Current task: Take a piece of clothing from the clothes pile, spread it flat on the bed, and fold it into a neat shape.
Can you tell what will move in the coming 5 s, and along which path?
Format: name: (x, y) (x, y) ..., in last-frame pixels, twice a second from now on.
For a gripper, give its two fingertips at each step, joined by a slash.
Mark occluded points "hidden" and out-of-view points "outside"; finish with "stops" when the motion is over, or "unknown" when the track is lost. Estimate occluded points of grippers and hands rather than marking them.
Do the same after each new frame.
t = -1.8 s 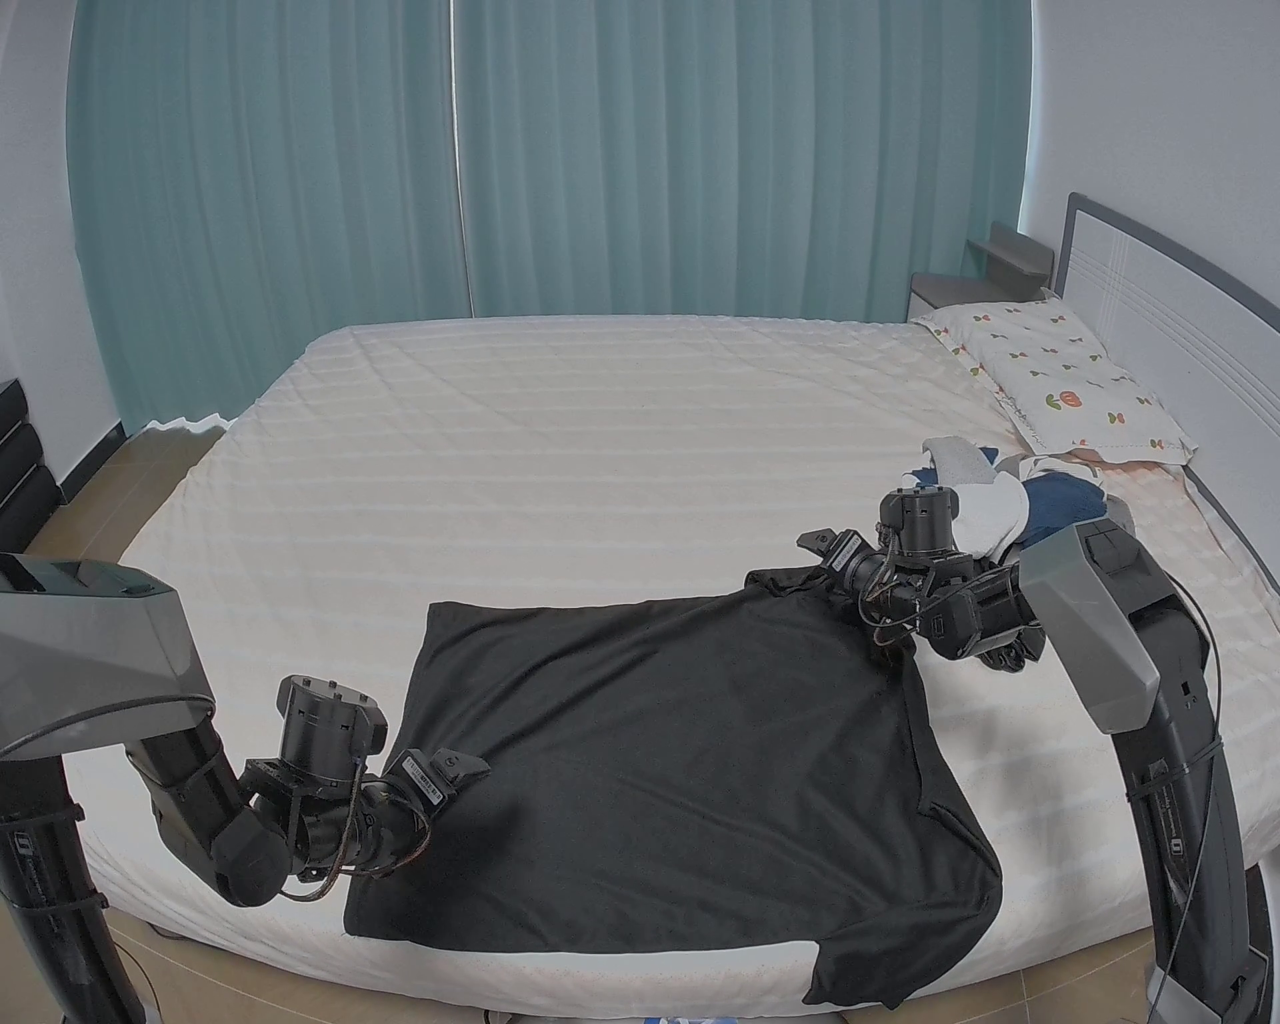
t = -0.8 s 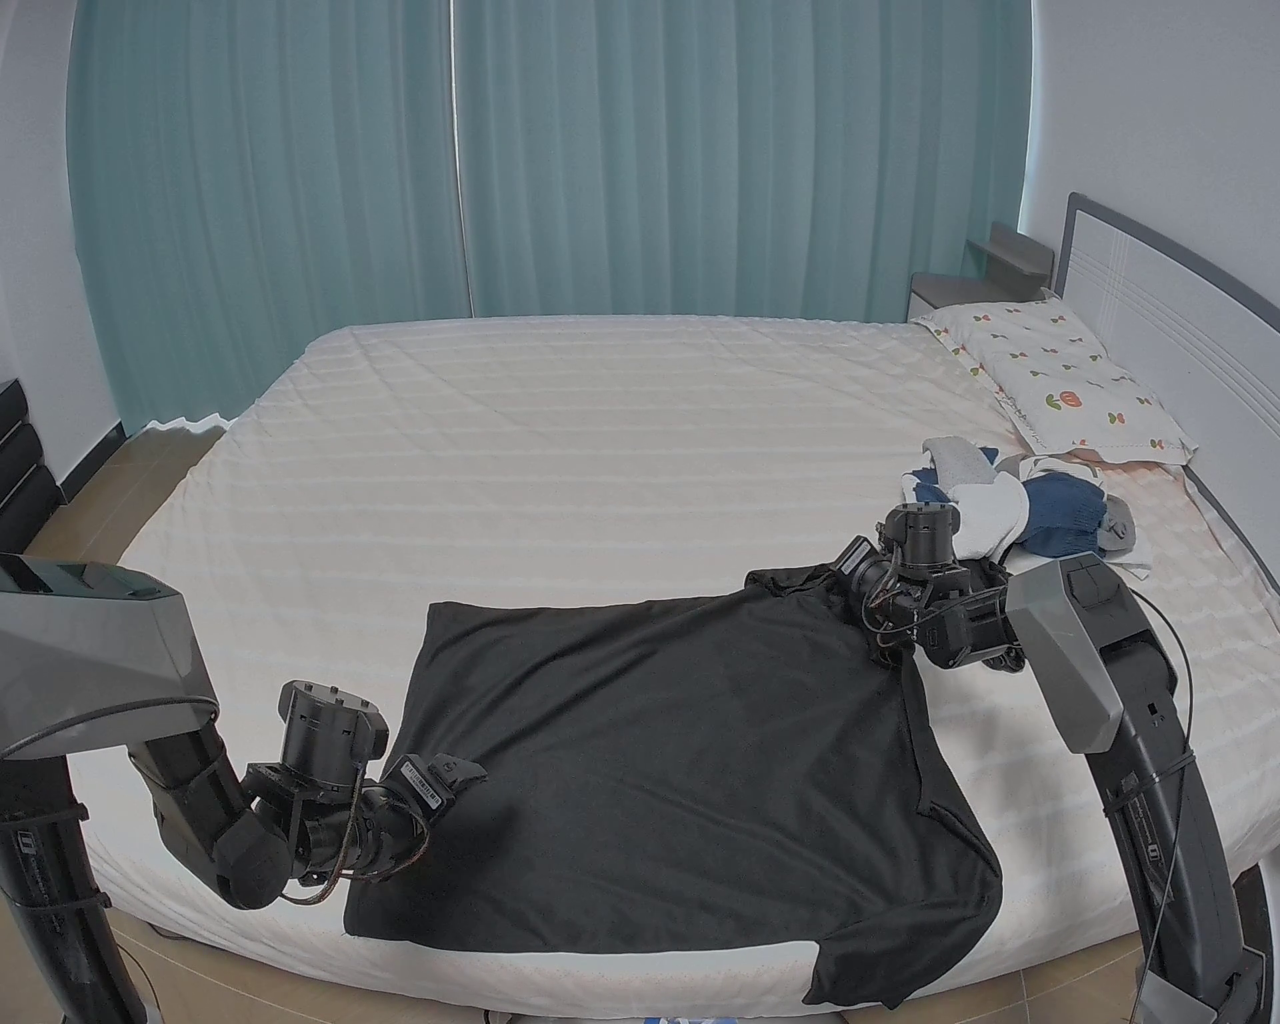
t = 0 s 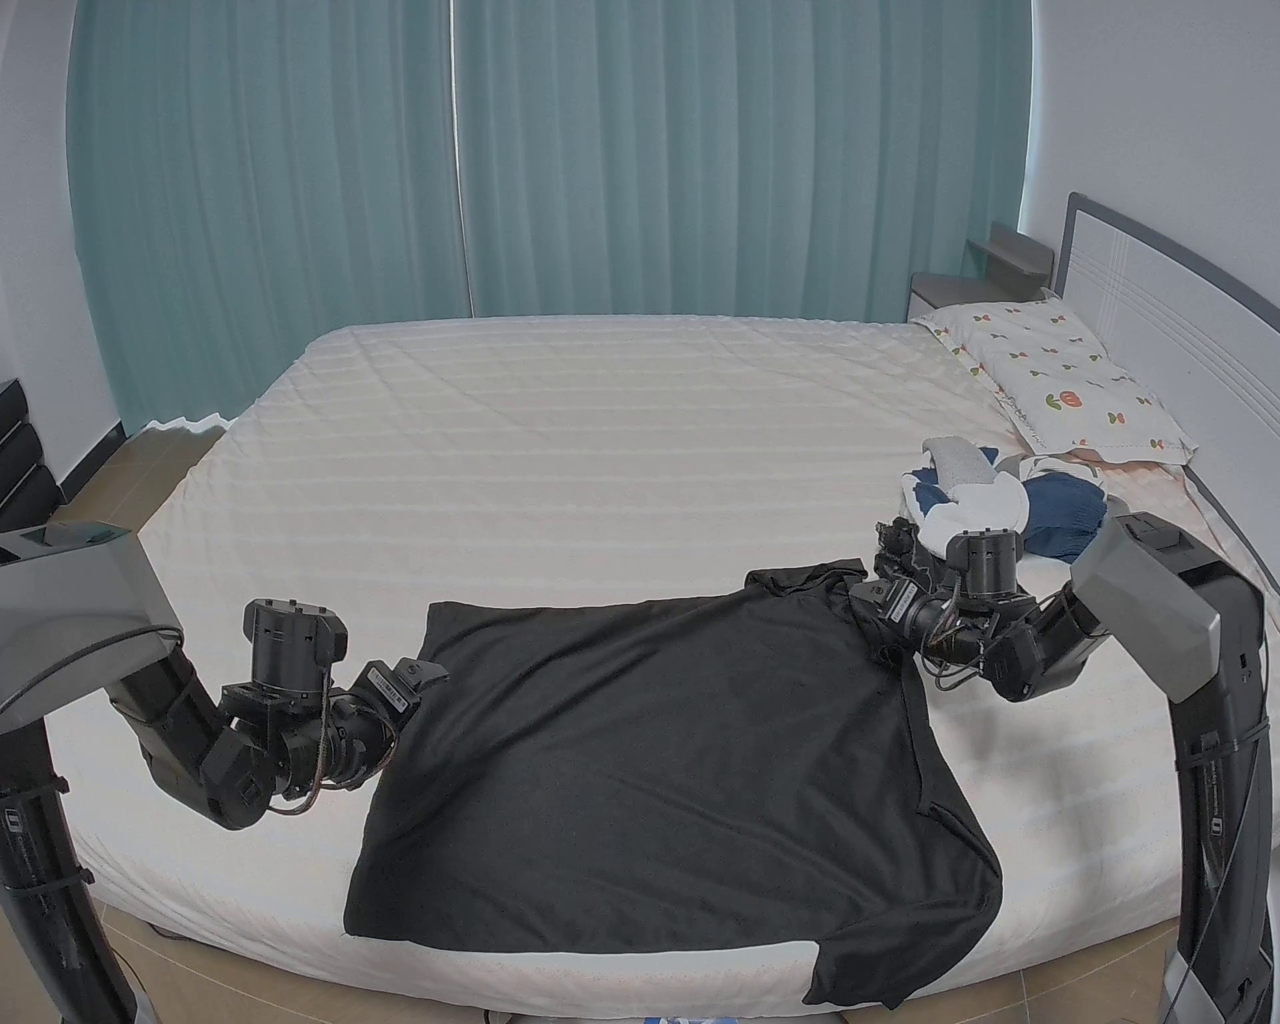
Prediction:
black T-shirt: (690, 780) (690, 762) (688, 708) (688, 698) stops
robot's left gripper: (393, 745)/(446, 675) (372, 801)/(427, 735) (367, 850)/(436, 807) (364, 810)/(435, 786) (380, 819)/(451, 799) (400, 809)/(404, 807) (391, 812)/(395, 810) stops
robot's right gripper: (857, 586)/(909, 630) (901, 643)/(956, 687) (928, 695)/(983, 737) (929, 717)/(982, 755) (939, 719)/(991, 757) (939, 748)/(996, 777) (922, 741)/(977, 769) (912, 664)/(967, 697) (835, 677)/(891, 717) (858, 667)/(916, 707) (932, 639)/(982, 684)

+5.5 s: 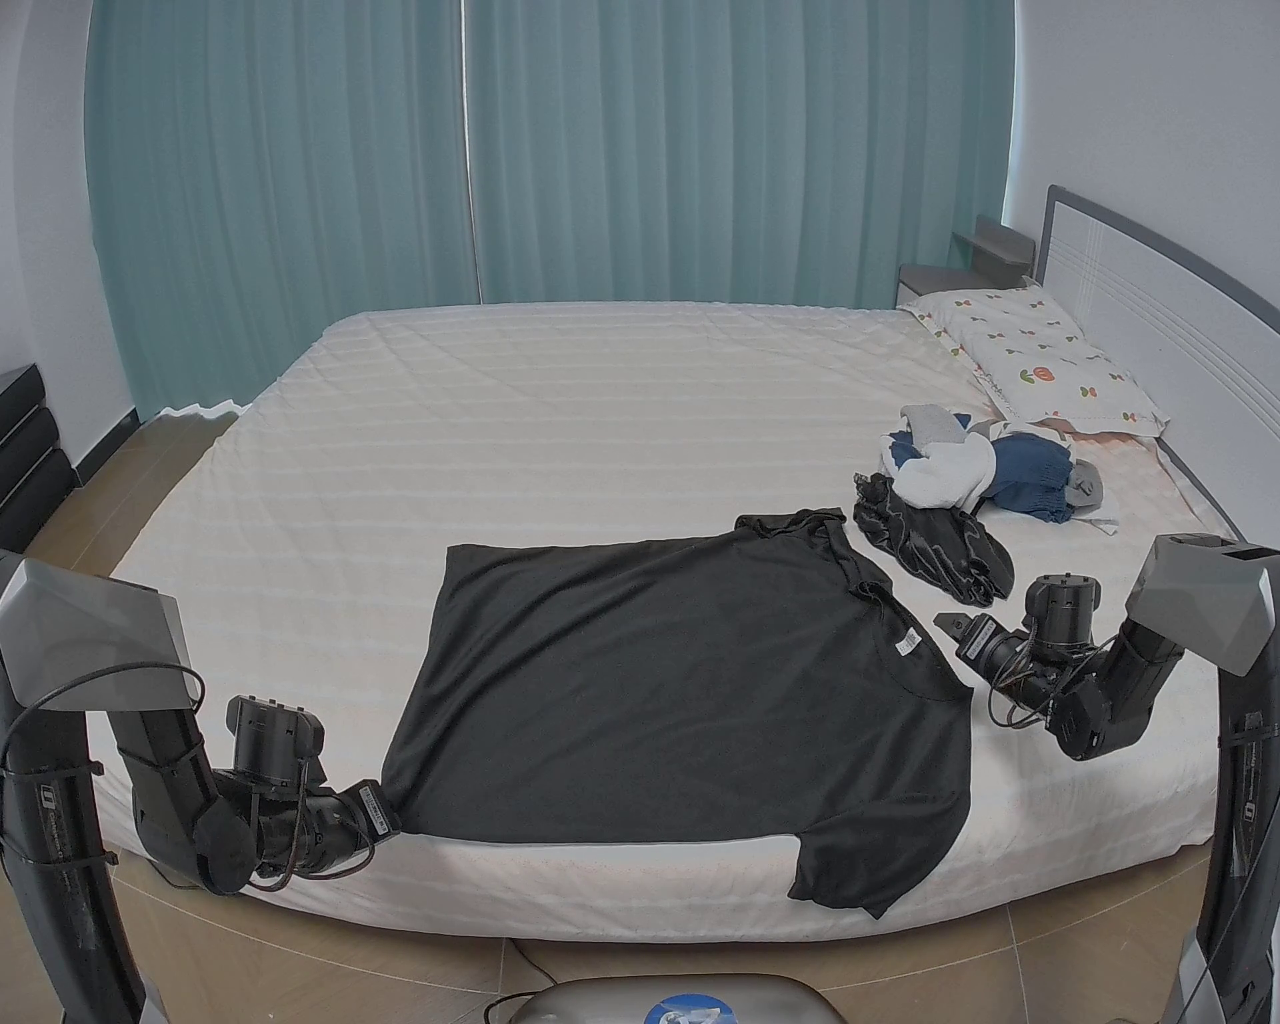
robot's right gripper: (943, 615)/(993, 659) (911, 576)/(964, 616) (896, 590)/(949, 629) (878, 583)/(933, 617) (900, 607)/(905, 610) (928, 604)/(931, 606) (937, 602)/(965, 628) (941, 558)/(984, 605) (947, 592)/(1000, 629) (974, 601)/(1023, 644) (980, 603)/(1031, 645)

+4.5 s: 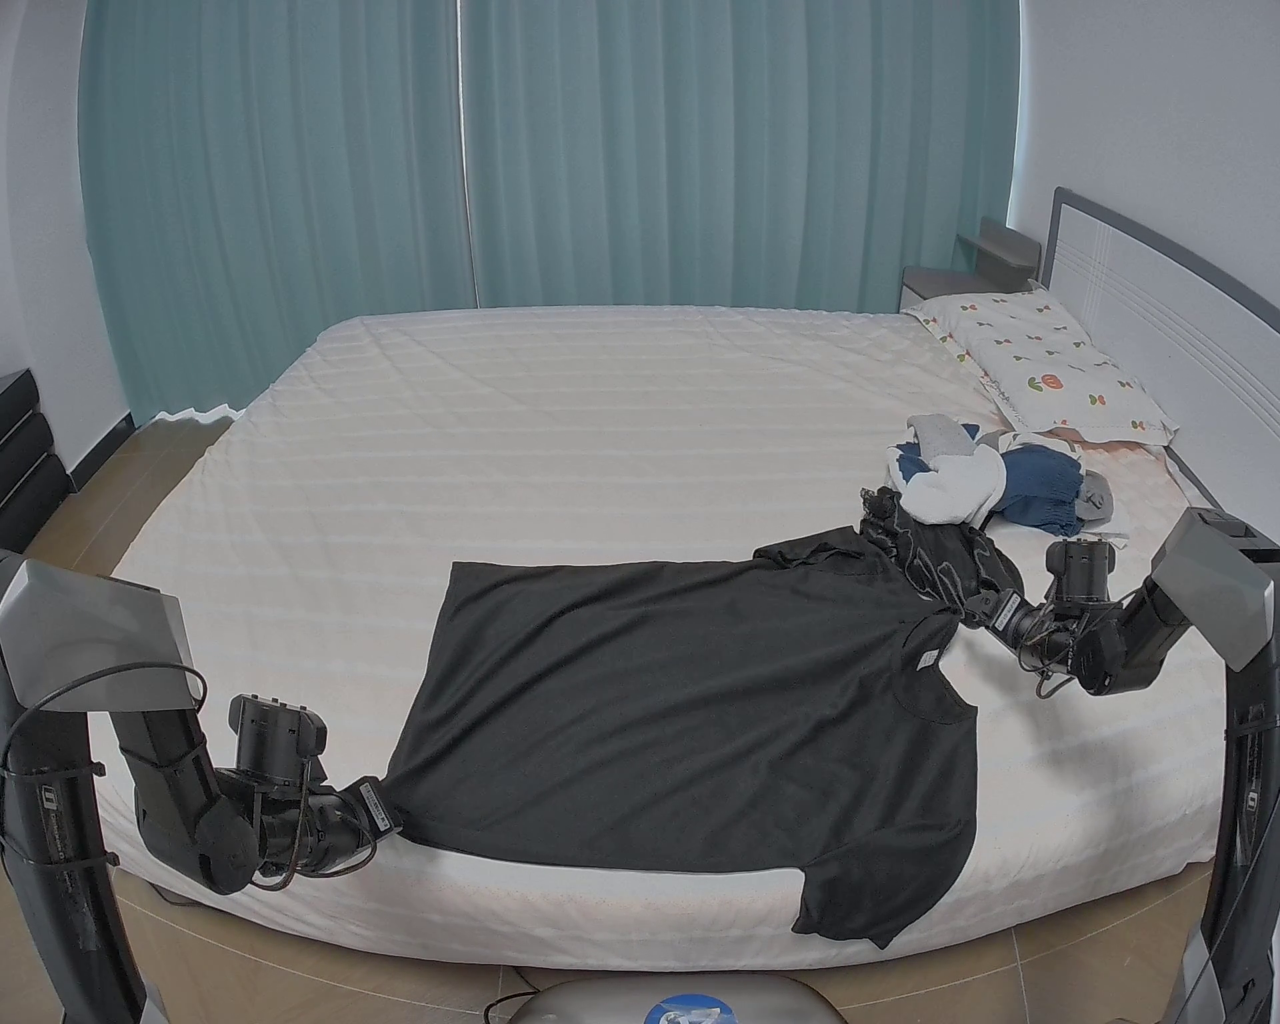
black T-shirt: (702, 720) (702, 720) (702, 720) (702, 720) (705, 720) (708, 734) (708, 762) (706, 758) (715, 731) (718, 719) (715, 712)
robot's left gripper: (396, 820)/(400, 818) (396, 821)/(400, 819) (396, 822)/(400, 820) (396, 823)/(400, 820) (395, 823)/(400, 821) (398, 876)/(403, 875) (380, 932)/(386, 932) (377, 914)/(382, 914) (380, 802)/(386, 800) (372, 775)/(377, 773) (376, 759)/(381, 756)
robot's right gripper: (974, 601)/(1023, 644) (980, 603)/(1031, 645) (949, 755)/(1001, 773) (927, 795)/(980, 805) (977, 804)/(980, 805) (1004, 807)/(1007, 808) (1018, 822)/(1021, 822) (1021, 809)/(1024, 809) (1024, 763)/(1026, 763) (1025, 738)/(1027, 738) (1011, 717)/(1013, 717)

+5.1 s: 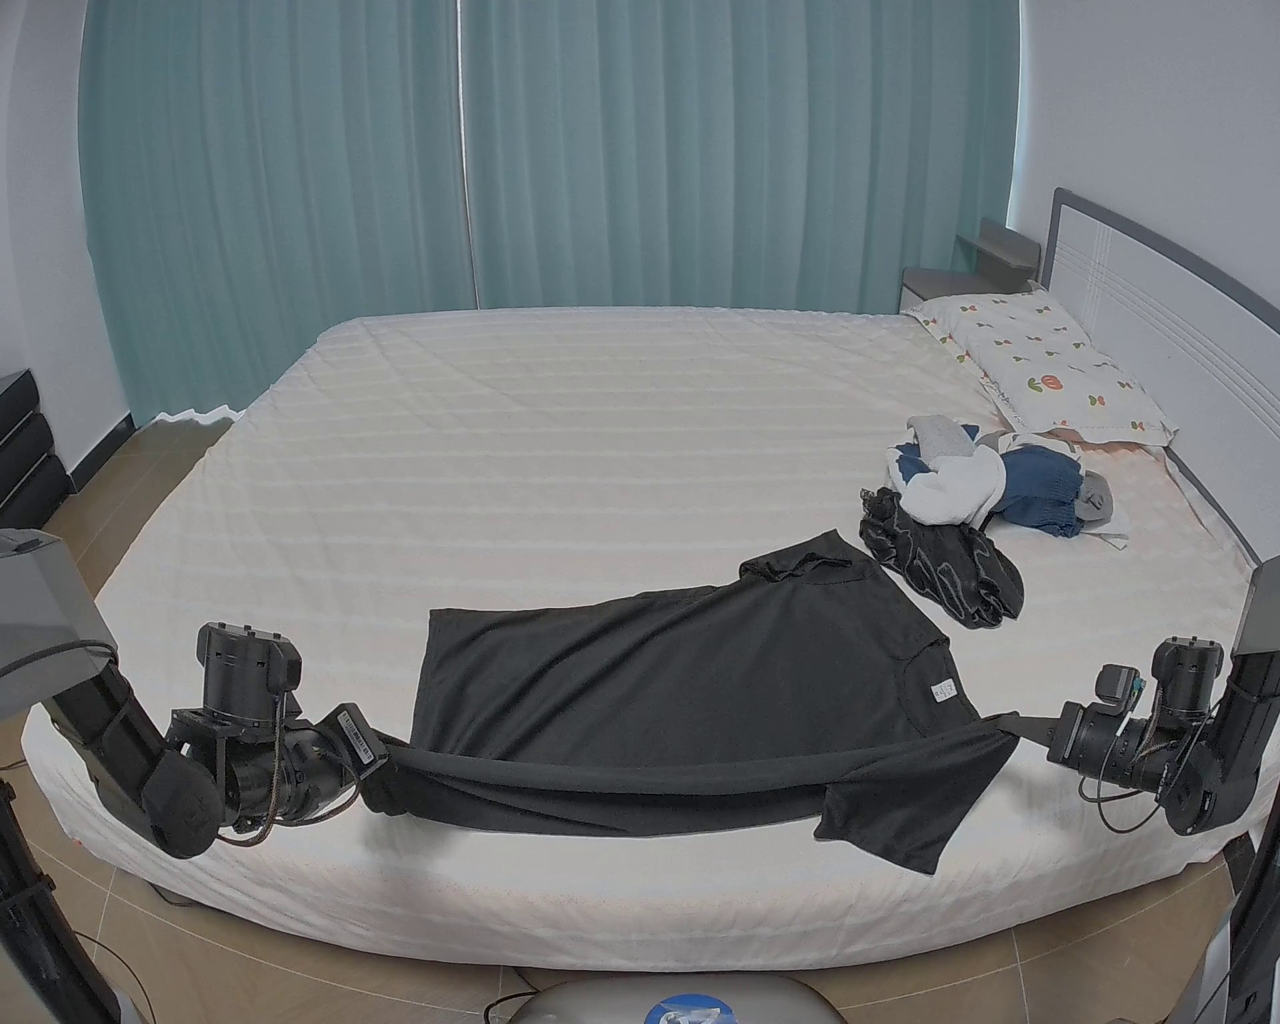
black T-shirt: (714, 710) (710, 706) (706, 696) (706, 693) (706, 692) (706, 703) (707, 730) (709, 749) stops
robot's left gripper: (378, 753)/(382, 749) (392, 736)/(396, 733) (411, 708)/(414, 703) (423, 698)/(426, 693) (405, 713)/(439, 661) (397, 737)/(440, 665) (393, 737)/(435, 663) (385, 754)/(440, 692) (374, 765)/(440, 718) (394, 761)/(441, 728) (399, 750)/(402, 746)
robot's right gripper: (1006, 716)/(1008, 717) (992, 689)/(994, 692) (982, 643)/(984, 646) (966, 646)/(968, 649) (949, 611)/(969, 651) (957, 590)/(974, 648) (969, 592)/(977, 650) (968, 600)/(976, 658) (966, 600)/(975, 658) (961, 609)/(973, 665) (951, 634)/(975, 683)

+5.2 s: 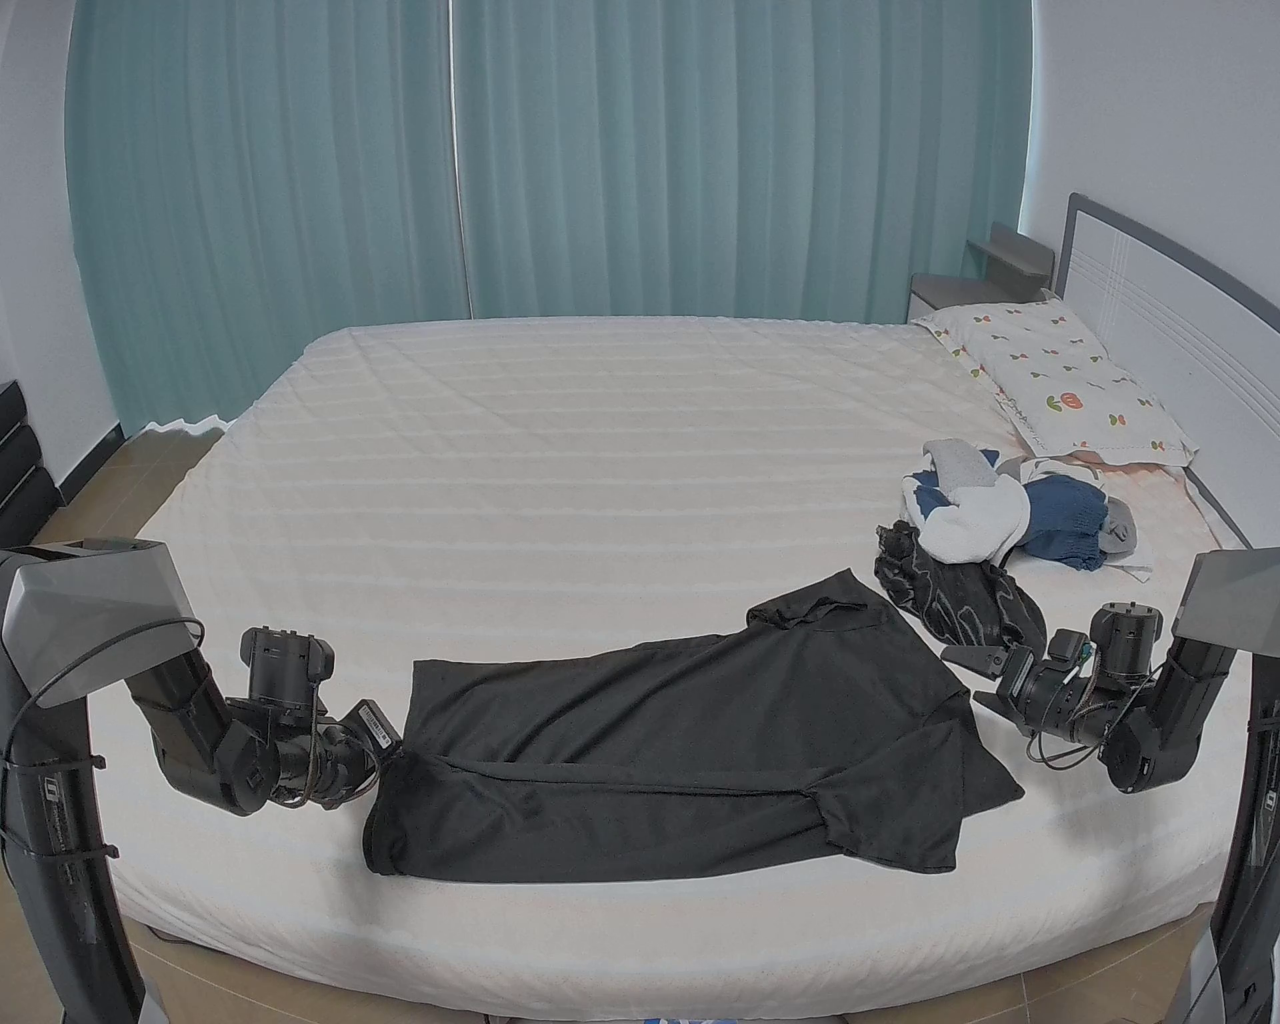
robot's right gripper: (949, 648)/(979, 690) (945, 682)/(983, 714) (934, 693)/(973, 722) (924, 721)/(967, 743) (918, 732)/(963, 751) (943, 741)/(945, 742) (950, 709)/(952, 710) (941, 693)/(944, 694) (921, 675)/(962, 705) (919, 657)/(959, 682) (926, 688)/(943, 697)

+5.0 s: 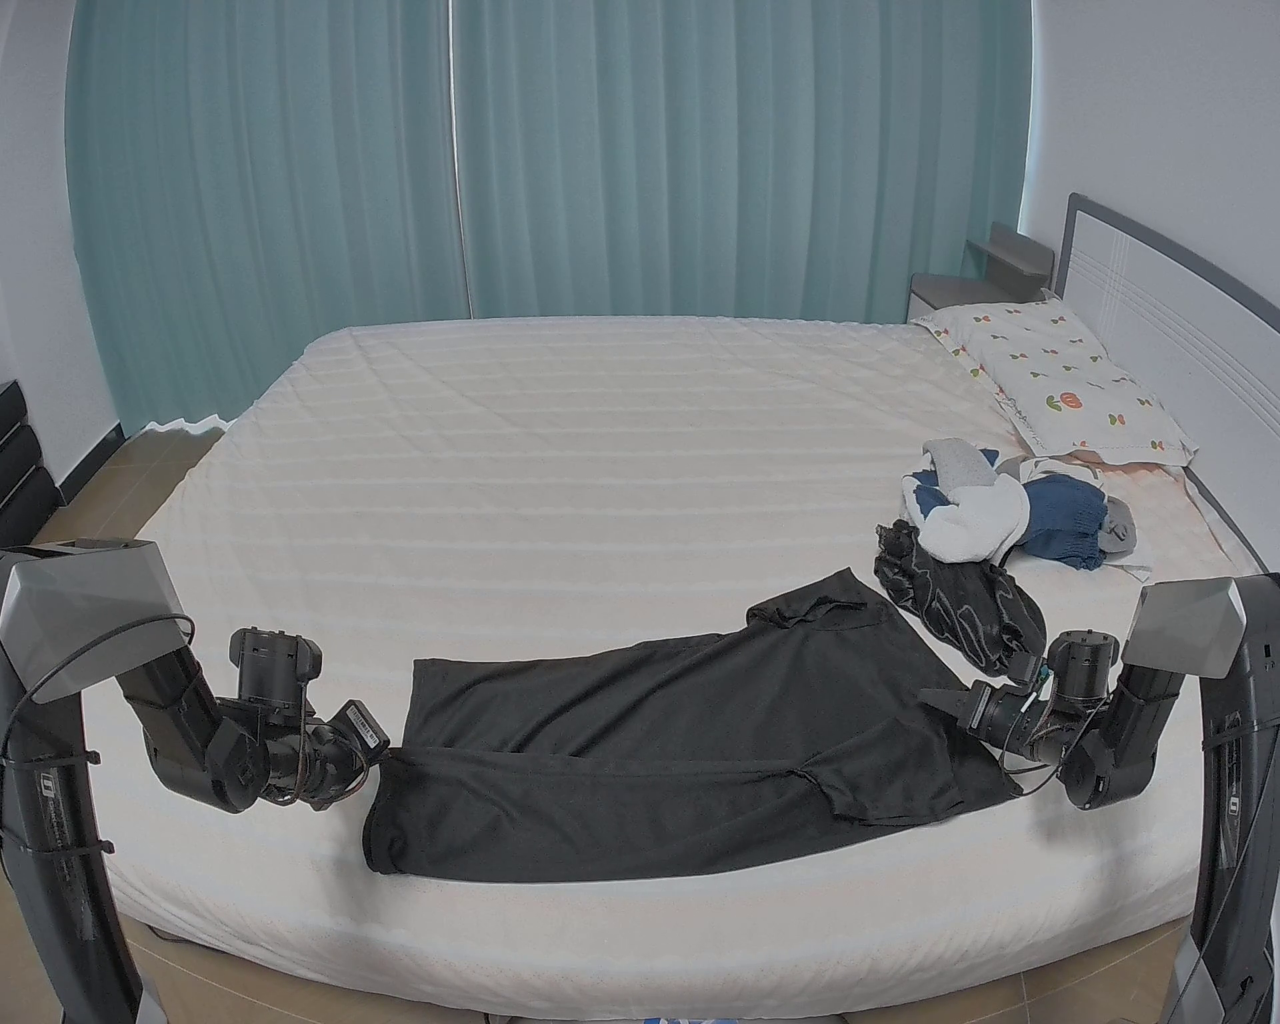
black T-shirt: (704, 748) (703, 748) (702, 749) (703, 751) (707, 764) (709, 777) (711, 789) (711, 786) (709, 776) (706, 771) (704, 766)
robot's left gripper: (383, 753)/(386, 750) (379, 743)/(382, 740) (362, 717)/(365, 713) (334, 737)/(337, 733) (323, 786)/(327, 782) (319, 834)/(322, 831) (315, 875)/(318, 872) (316, 875)/(320, 873) (335, 815)/(339, 812) (366, 793)/(369, 789) (376, 804)/(379, 801)
robot's right gripper: (926, 688)/(943, 697) (950, 687)/(952, 689) (989, 692)/(991, 694) (1030, 713)/(1031, 714) (1048, 745)/(1050, 747) (1055, 795)/(1057, 796) (1072, 836)/(1074, 836) (1076, 816)/(1078, 816) (1043, 744)/(1045, 745) (1005, 727)/(1007, 727) (981, 737)/(984, 738)

